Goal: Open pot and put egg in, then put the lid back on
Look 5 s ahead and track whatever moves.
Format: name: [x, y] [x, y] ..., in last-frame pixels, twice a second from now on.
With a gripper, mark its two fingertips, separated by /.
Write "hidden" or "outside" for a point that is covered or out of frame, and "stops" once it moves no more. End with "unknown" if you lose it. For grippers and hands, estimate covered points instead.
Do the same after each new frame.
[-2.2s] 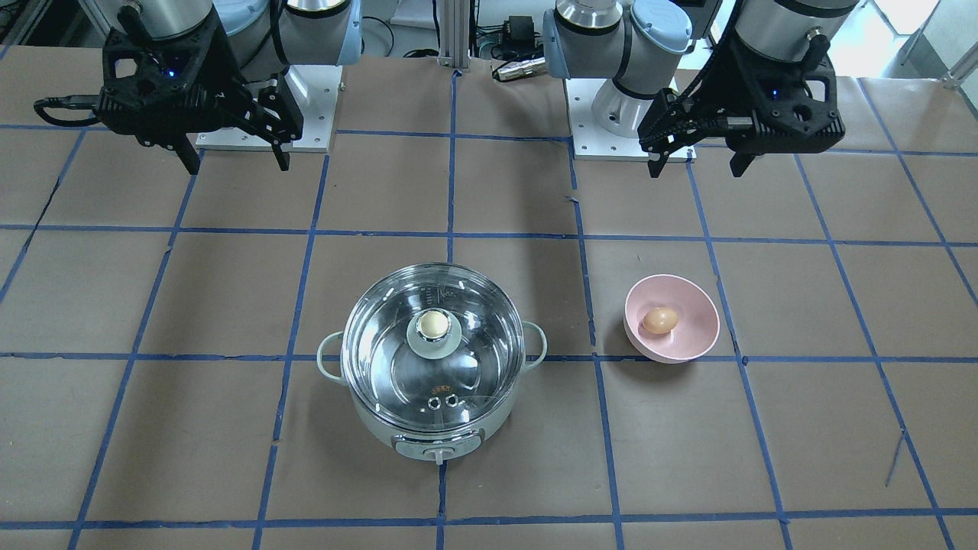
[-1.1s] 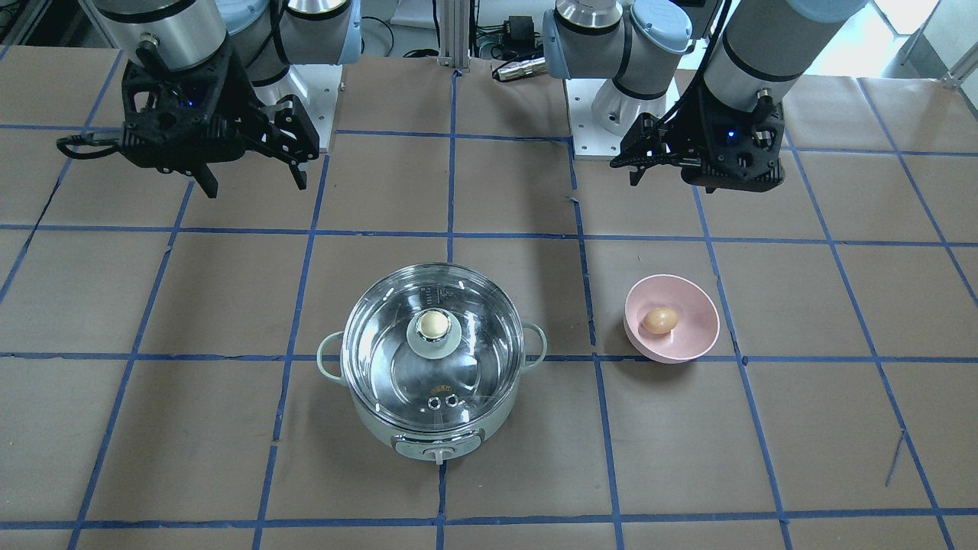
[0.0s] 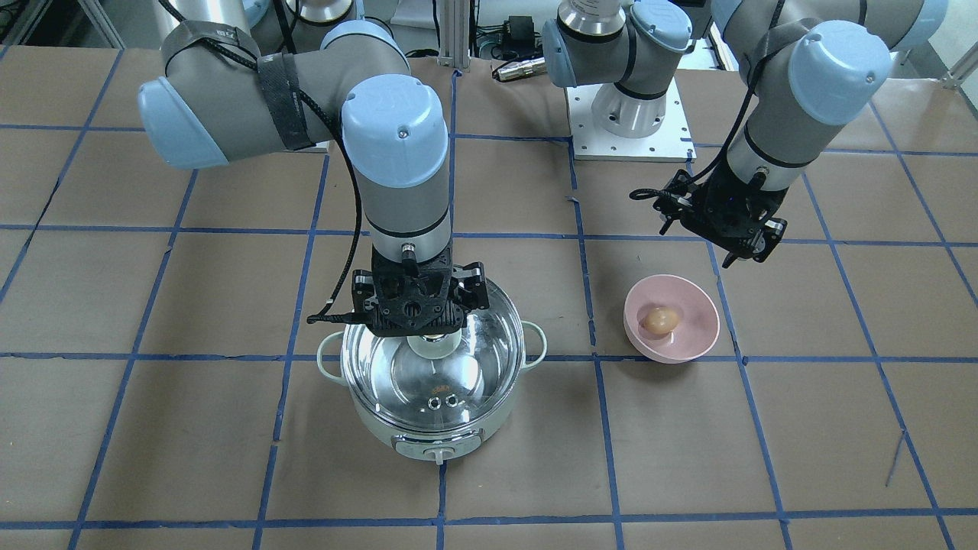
glass pot lid with knob: [432, 345] [432, 345] [432, 345] [432, 345] [433, 346] [434, 346] [435, 347] [434, 347] [432, 344] [422, 336] [345, 286]
robot's left gripper: [722, 262]/[664, 232] [716, 291]/[667, 255] [699, 306]/[657, 266] [685, 311]/[646, 268] [686, 310]/[647, 268] [686, 314]/[648, 272] [686, 331]/[656, 286] [686, 343]/[661, 296] [685, 348]/[660, 301] stops
robot's right gripper: [458, 327]/[390, 331] [460, 331]/[391, 334] [467, 338]/[398, 341] [464, 341]/[401, 344] [454, 343]/[412, 346] [451, 344]/[415, 346] [443, 345]/[423, 346] [437, 343]/[430, 343] [434, 340]/[432, 340] [427, 325]/[424, 325] [325, 252]/[322, 252]

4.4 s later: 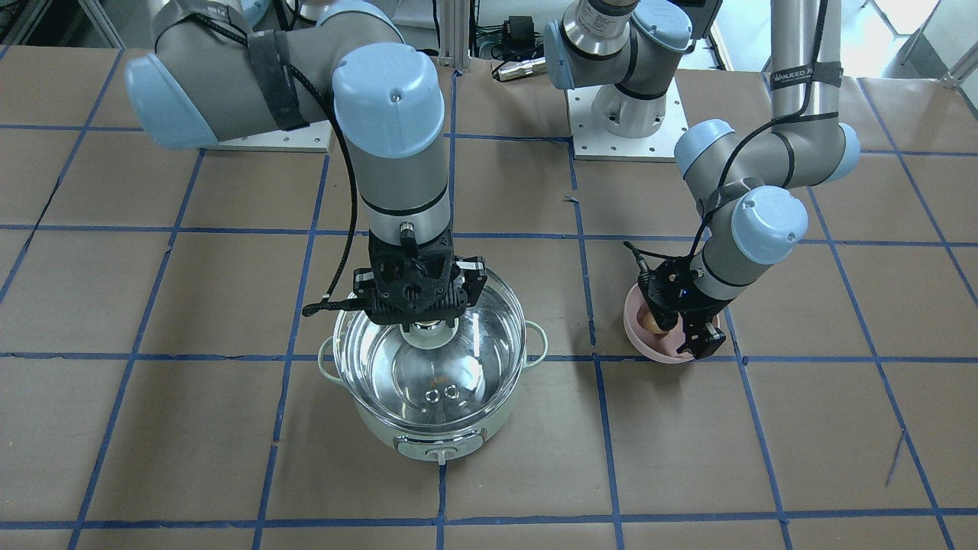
glass pot lid with knob: [429, 341] [353, 291] [277, 242] [239, 215] stops
brown egg: [660, 321] [661, 323] [661, 325] [662, 327] [663, 330] [664, 332] [661, 332] [635, 328] [610, 323] [581, 322] [520, 347]
robot's left gripper: [680, 349]/[656, 303] [679, 351]/[655, 305] [676, 352]/[653, 308] [671, 350]/[654, 316] [668, 347]/[656, 324] [669, 348]/[658, 324] [677, 346]/[662, 323] [682, 332]/[662, 310] [647, 327]/[621, 308] [594, 335]/[564, 318] [513, 364]/[482, 348]
robot's right gripper: [429, 329]/[426, 329] [340, 260]/[338, 260] [242, 206]/[239, 206] [233, 197]/[230, 197] stops

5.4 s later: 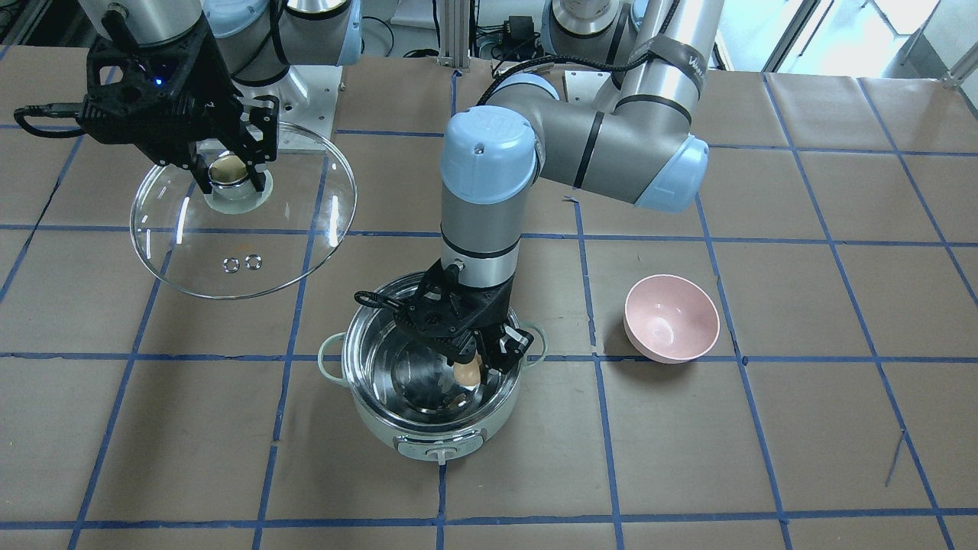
glass pot lid with knob: [244, 211] [246, 210] [248, 209] [249, 208] [250, 209] [250, 210] [280, 248] [341, 294] [415, 336] [425, 344] [430, 349]
brown egg: [468, 368] [467, 365] [467, 363] [467, 362] [474, 371] [480, 379] stops
robot's left gripper: [484, 379]/[455, 364] [477, 378]/[450, 364] [480, 377]/[453, 363] [482, 373]/[456, 359] [488, 372]/[452, 353] [503, 372]/[451, 346] [597, 335]/[530, 313] [686, 244]/[615, 229] [724, 178]/[650, 173] [734, 173]/[660, 171] [738, 185]/[663, 181]
robot's right gripper: [237, 194]/[234, 194] [239, 193]/[236, 193] [242, 192]/[239, 192] [244, 191]/[241, 191] [244, 191]/[241, 191] [243, 192]/[241, 192] [263, 223]/[260, 223] [353, 296]/[351, 296] [413, 328]/[410, 328] [429, 345]/[427, 345] [434, 349]/[432, 349]

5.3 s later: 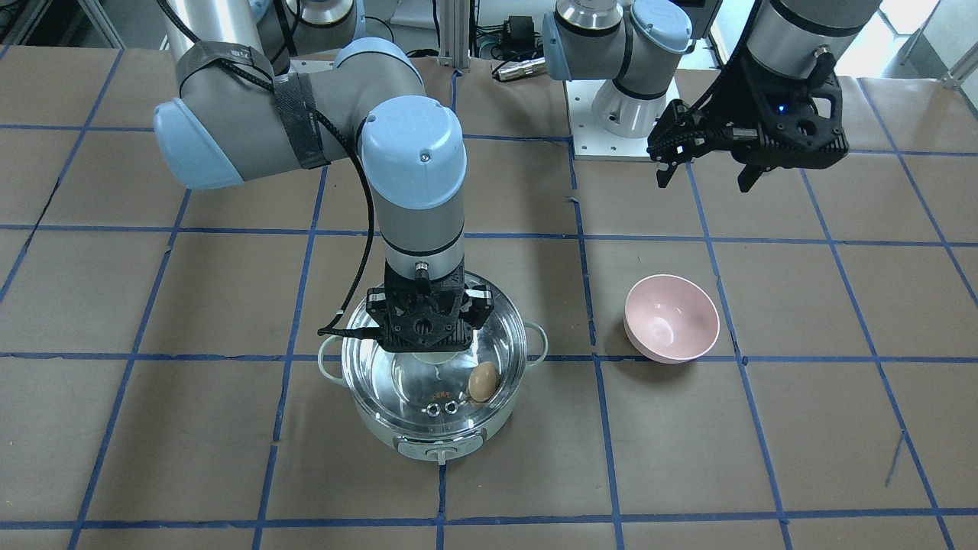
robot's right gripper: [435, 347]/[433, 347] [434, 346]/[432, 346] [434, 345]/[432, 345] [435, 345]/[432, 345] [434, 344]/[432, 344] [433, 344]/[431, 344] [434, 343]/[432, 343] [453, 339]/[412, 339] [452, 293]/[379, 293] [367, 220]/[287, 217] [308, 188]/[228, 187]

